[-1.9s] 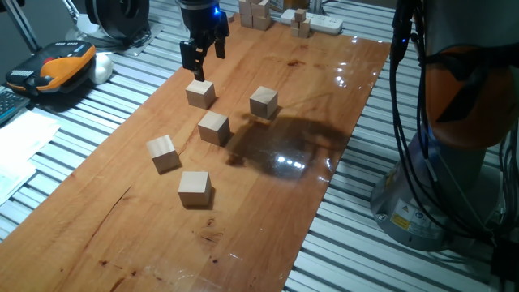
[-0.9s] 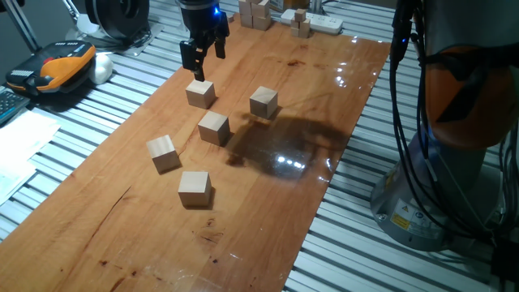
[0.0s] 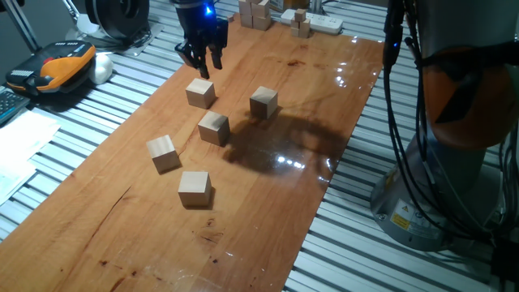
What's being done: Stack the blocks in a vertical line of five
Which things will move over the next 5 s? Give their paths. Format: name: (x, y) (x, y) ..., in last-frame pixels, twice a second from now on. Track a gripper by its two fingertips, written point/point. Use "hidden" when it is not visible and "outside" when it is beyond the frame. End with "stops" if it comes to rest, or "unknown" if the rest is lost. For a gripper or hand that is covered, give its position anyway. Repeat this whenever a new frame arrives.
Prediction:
gripper: (206, 76)/(217, 68) (211, 73)/(212, 72) (211, 73)/(211, 73) (210, 74)/(210, 74) (210, 74)/(210, 74) (213, 73)/(213, 73) (221, 72)/(221, 72) (229, 74)/(229, 74) (232, 77)/(234, 76) (230, 79)/(236, 74) (232, 82)/(242, 72)

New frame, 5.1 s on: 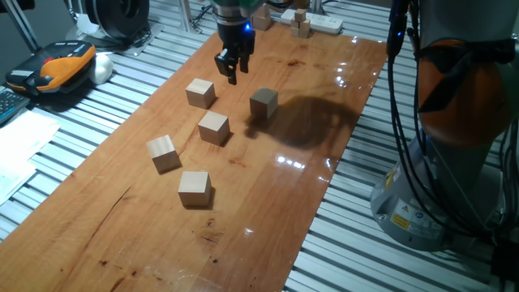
gripper: (233, 82)/(244, 72) (239, 85)/(252, 71) (244, 88)/(258, 73) (250, 92)/(263, 77) (249, 94)/(266, 75) (253, 96)/(270, 77) (255, 99)/(271, 80) stops

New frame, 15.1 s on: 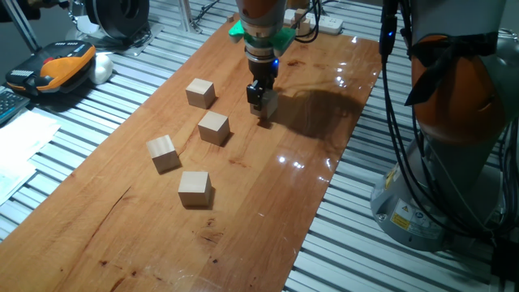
wooden cube: (264, 102) (264, 102) (263, 103) (263, 103) (261, 102) (256, 99) (249, 94) (241, 93) (234, 92) (227, 97) (222, 101)
gripper: (257, 108)/(268, 93) (258, 108)/(268, 94) (259, 108)/(268, 95) (259, 107)/(268, 95) (257, 107)/(266, 95) (252, 103)/(261, 91) (244, 99)/(254, 87) (235, 98)/(246, 85) (227, 96)/(239, 83) (220, 101)/(233, 89) (217, 104)/(228, 91)

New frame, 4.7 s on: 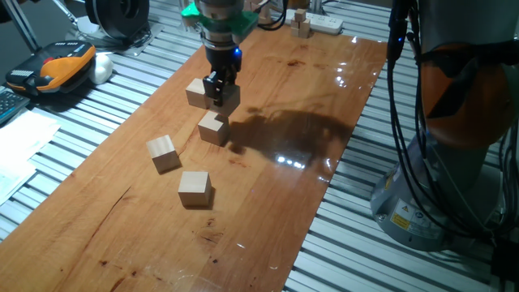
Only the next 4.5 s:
wooden cube: (225, 100) (221, 101) (219, 101) (217, 105) (217, 107) stops
gripper: (219, 103)/(231, 89) (215, 105)/(226, 92) (214, 106)/(224, 92) (213, 109)/(222, 94) (212, 111)/(222, 97) stops

